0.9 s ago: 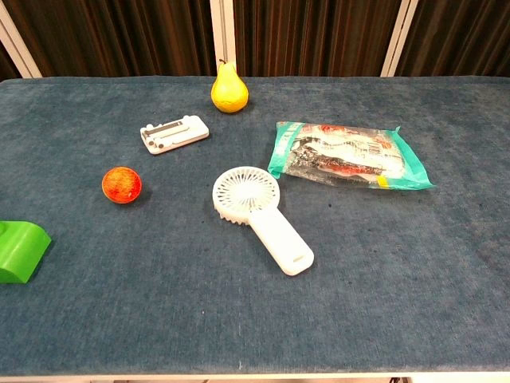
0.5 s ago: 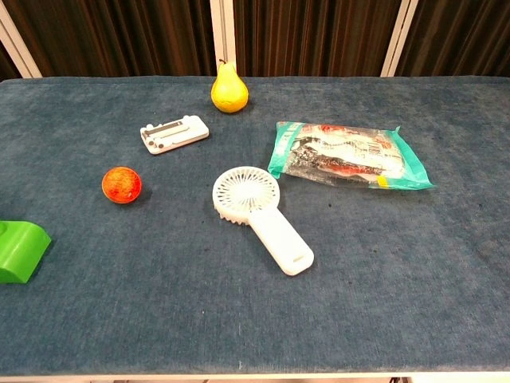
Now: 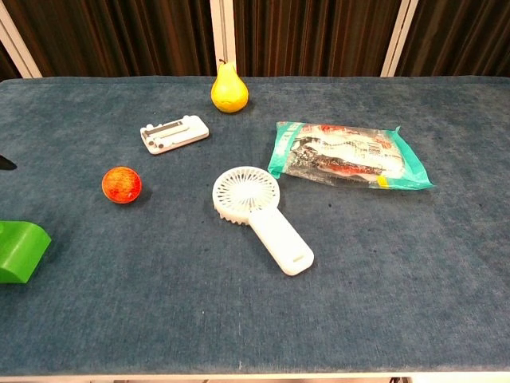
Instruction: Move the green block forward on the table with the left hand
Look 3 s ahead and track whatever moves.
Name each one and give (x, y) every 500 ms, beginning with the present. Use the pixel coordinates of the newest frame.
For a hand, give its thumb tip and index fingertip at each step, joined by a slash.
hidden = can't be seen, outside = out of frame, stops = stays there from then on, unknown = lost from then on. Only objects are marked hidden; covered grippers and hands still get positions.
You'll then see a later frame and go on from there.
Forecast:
green toy block: (12, 250) (15, 246) (43, 154) (80, 111) (90, 120) (91, 129) (91, 131)
left robot hand: (0, 247)/(16, 168) (0, 262)/(24, 213) (34, 179)/(53, 131) (75, 132)/(86, 90) (87, 136)/(91, 101) (80, 136)/(89, 73) outside

